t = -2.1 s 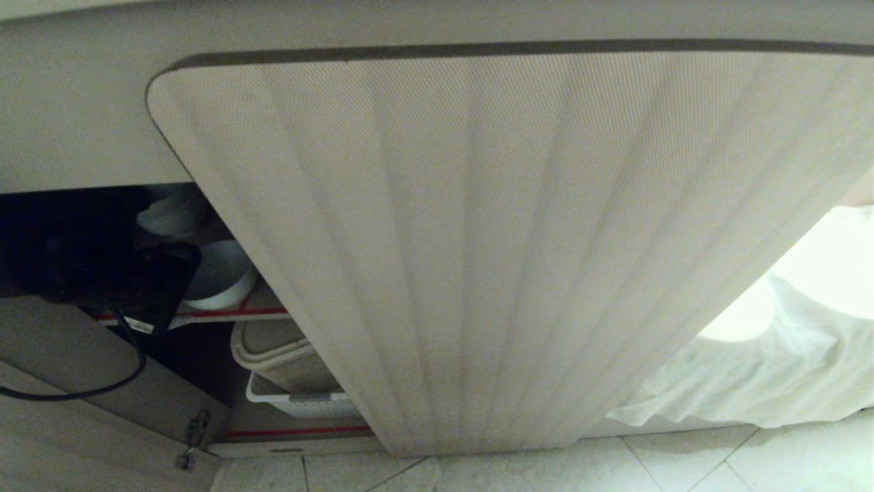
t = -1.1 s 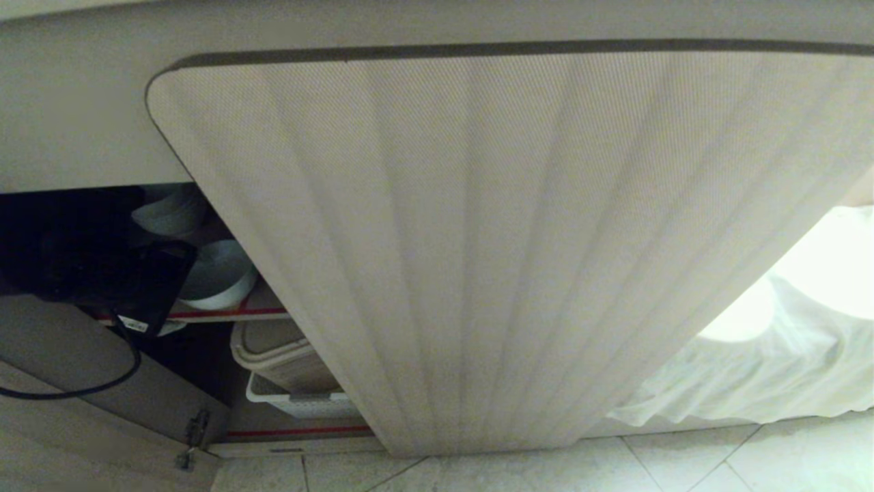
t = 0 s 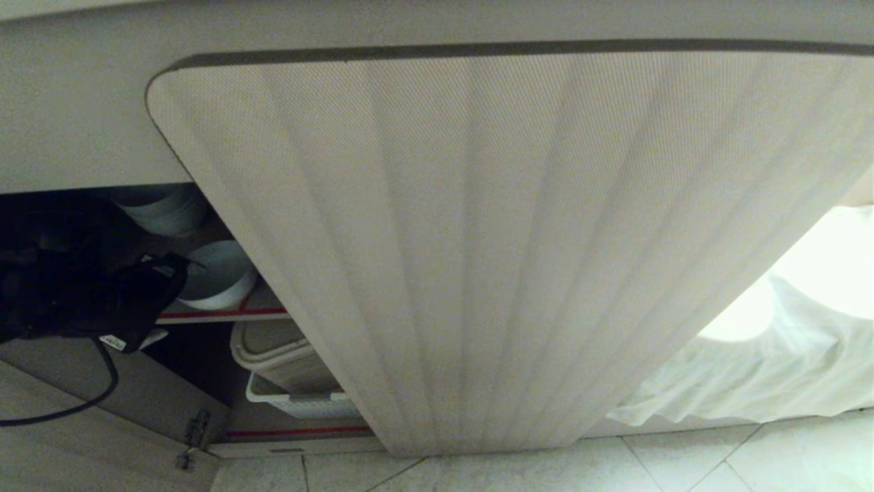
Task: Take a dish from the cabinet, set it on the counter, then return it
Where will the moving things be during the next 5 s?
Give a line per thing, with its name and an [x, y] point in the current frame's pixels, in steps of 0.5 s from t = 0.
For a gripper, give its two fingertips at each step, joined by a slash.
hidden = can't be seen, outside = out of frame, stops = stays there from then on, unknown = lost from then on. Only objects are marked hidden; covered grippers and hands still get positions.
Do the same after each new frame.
robot's left gripper: [150, 334]/[195, 270] [144, 321]/[190, 259] [137, 322]/[191, 265] [124, 315]/[189, 266] [111, 309]/[187, 271] [96, 298]/[180, 267] [73, 311]/[166, 283] [78, 306]/[140, 288] [103, 314]/[106, 313] [94, 328]/[97, 328] [77, 378]/[80, 377]

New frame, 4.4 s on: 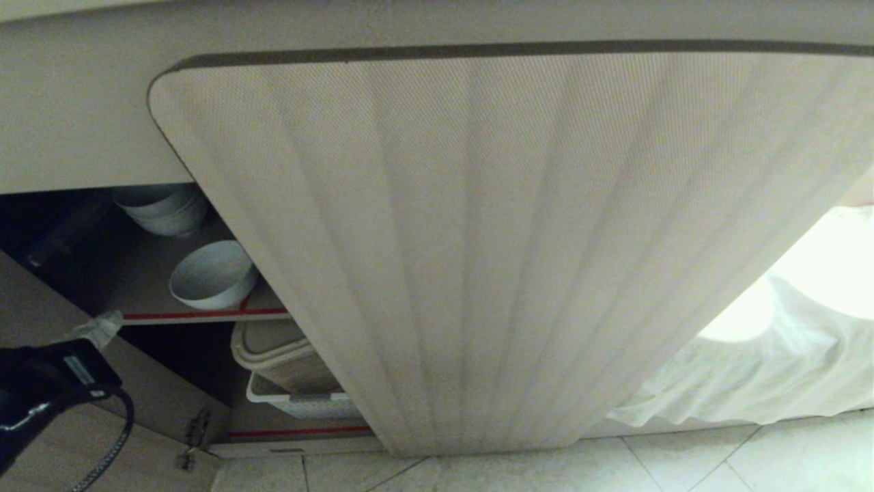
robot's left gripper: [96, 321]/[99, 320] [81, 371]/[84, 371] [69, 391]/[72, 391] [56, 461]/[59, 461] outside outside outside stops

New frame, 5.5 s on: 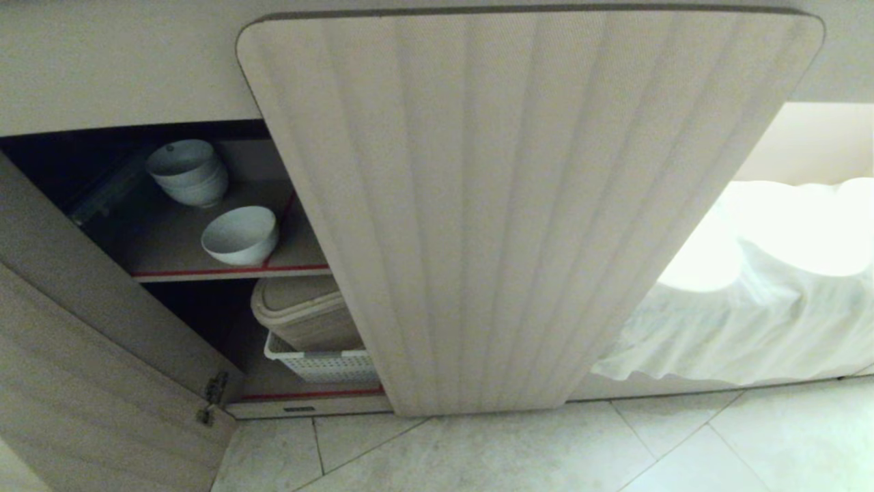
beige ribbed cabinet door: [71, 410] [76, 366] [84, 315] [87, 296] [90, 284] [96, 271] [113, 260] [130, 250] [143, 242] stops

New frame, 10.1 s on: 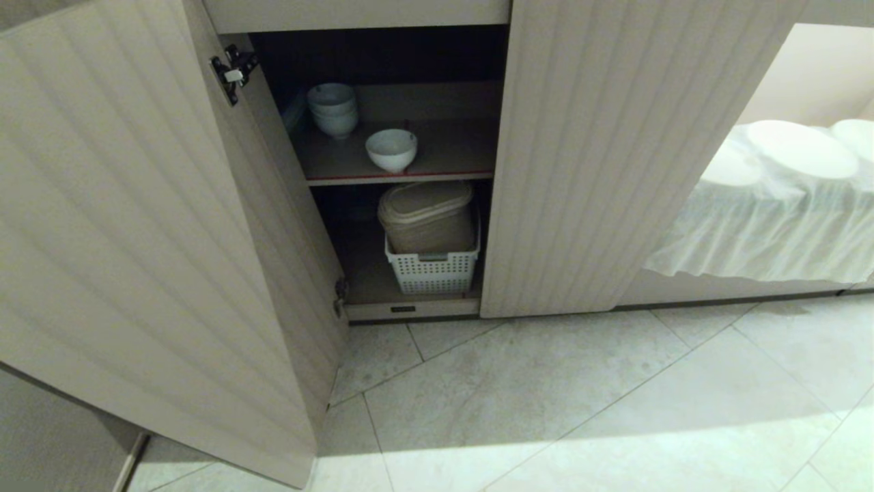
robot's left gripper: outside outside outside outside outside [18, 363]/[18, 362] [53, 374]/[53, 373] [61, 369]/[61, 369] [40, 373]/[42, 373] [38, 417]/[41, 417] outside

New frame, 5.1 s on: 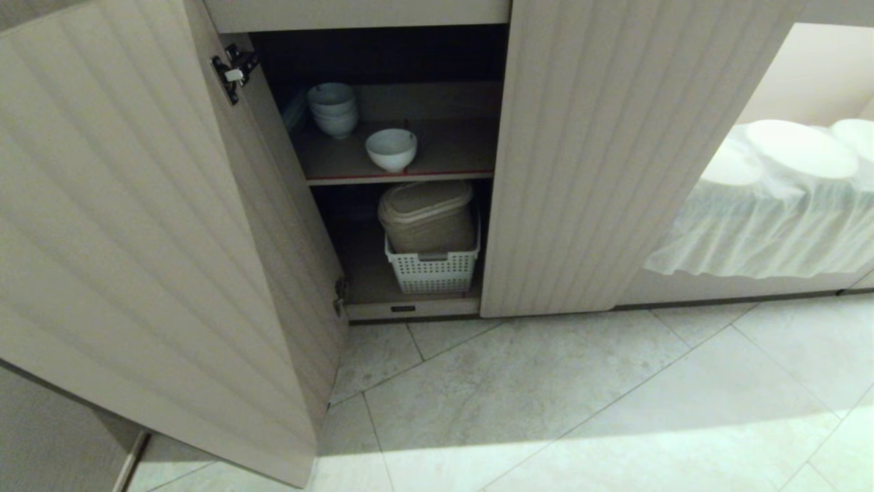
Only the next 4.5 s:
beige ribbed cabinet door: [148, 239] [148, 239] [156, 235] [165, 231] [179, 223] [204, 218] [248, 213] [332, 202] [386, 175] [385, 161]
robot's left gripper: outside outside outside [46, 275]/[46, 274] [101, 277]/[101, 275] [147, 255]/[147, 254] [224, 209]/[224, 208] [311, 168]/[311, 166] [390, 122]/[391, 121] [433, 102]/[434, 101]

